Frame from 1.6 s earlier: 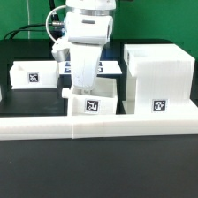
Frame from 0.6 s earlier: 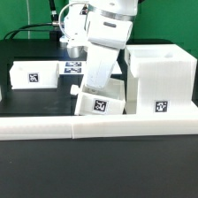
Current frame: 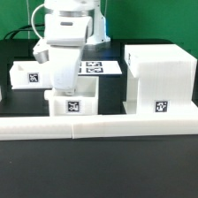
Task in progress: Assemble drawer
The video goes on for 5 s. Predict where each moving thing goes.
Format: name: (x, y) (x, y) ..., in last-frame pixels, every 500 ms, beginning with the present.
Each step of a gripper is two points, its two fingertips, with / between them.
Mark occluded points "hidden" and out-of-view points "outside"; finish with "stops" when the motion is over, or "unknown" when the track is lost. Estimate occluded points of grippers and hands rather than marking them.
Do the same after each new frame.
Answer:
white drawer with knob: (74, 98) (79, 98) (83, 99) (87, 99) (91, 100) (93, 101) (102, 102) (103, 103) (104, 103) (109, 102) (112, 102)
gripper: (68, 92)/(69, 91) (74, 92)/(74, 91) (79, 94)/(79, 94) (82, 95)/(82, 94) (85, 95)/(85, 94) (89, 98)/(89, 97) (95, 99)/(95, 98) (95, 99)/(95, 98) (96, 100)/(96, 99) (98, 101)/(98, 100) (102, 100)/(102, 99)

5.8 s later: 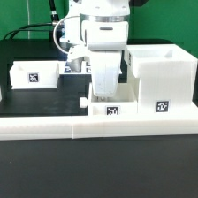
white drawer with knob: (112, 102) (112, 102) (113, 103) (115, 103) (116, 103) (116, 104) (116, 104) (116, 104) (116, 104) (118, 103) (121, 101)
gripper: (102, 100)/(102, 99) (101, 100)/(101, 99) (99, 100)/(99, 99) (105, 100)/(105, 99) (105, 100)/(105, 99) (106, 100)/(105, 91) (94, 90)/(92, 78) (73, 89)/(70, 77) (71, 105)/(68, 90) (82, 107)/(79, 91) (83, 109)/(83, 92)

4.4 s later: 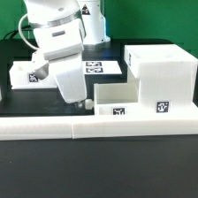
white drawer with knob: (118, 103) (121, 101) (121, 101) (121, 102) (137, 101) (150, 101) stops
gripper: (81, 106)/(78, 91) (84, 108)/(83, 92) (83, 109)/(81, 92) (92, 110)/(90, 93) (95, 109)/(93, 93) (121, 111)/(115, 94) (105, 105)/(105, 89) (79, 83)/(82, 71) (80, 73)/(83, 64) (75, 75)/(85, 66) (51, 66)/(74, 61)

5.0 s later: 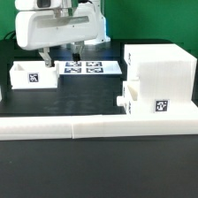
white drawer with knob: (34, 75) (34, 75) (34, 75) (34, 75) (35, 74) (40, 74) (45, 73) (48, 73) (65, 69) (84, 65) (89, 67)
gripper: (51, 66)/(74, 61) (50, 63)/(77, 60) (48, 64)/(74, 62) (44, 71)/(70, 68) (45, 73)/(70, 71) (52, 74)/(77, 72) (62, 74)/(68, 73) (64, 73)/(66, 73) (83, 67)/(85, 67) (102, 65)/(104, 65) (97, 66)/(98, 66)

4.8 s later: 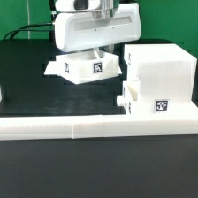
white drawer with knob: (88, 67) (91, 68) (95, 69) (98, 70) (98, 73) (99, 78) (101, 79) (104, 79) (105, 80) stops
gripper: (101, 66)/(103, 65) (93, 66)/(94, 65) (89, 66)/(89, 65) (87, 68)/(87, 67) (87, 69)/(87, 69) (85, 74)/(85, 73) (86, 75)/(86, 75) (91, 75)/(91, 74) (91, 76)/(91, 75) (93, 76)/(92, 76) (93, 77)/(93, 76)

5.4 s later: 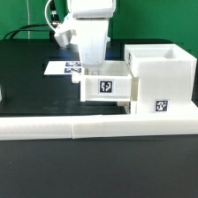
white drawer with knob: (105, 81) (110, 80) (113, 80) (116, 81) (118, 81) (121, 81) (121, 81) (121, 81) (120, 81) (120, 81) (131, 81)
gripper: (92, 77)/(92, 76) (95, 75)/(95, 74) (99, 76)/(98, 75) (100, 76)/(100, 75) (105, 77)/(105, 76) (108, 77)/(108, 77) (109, 80)/(108, 70) (98, 62)/(98, 52) (78, 56)/(78, 46) (70, 81)/(71, 68) (91, 84)/(94, 71)

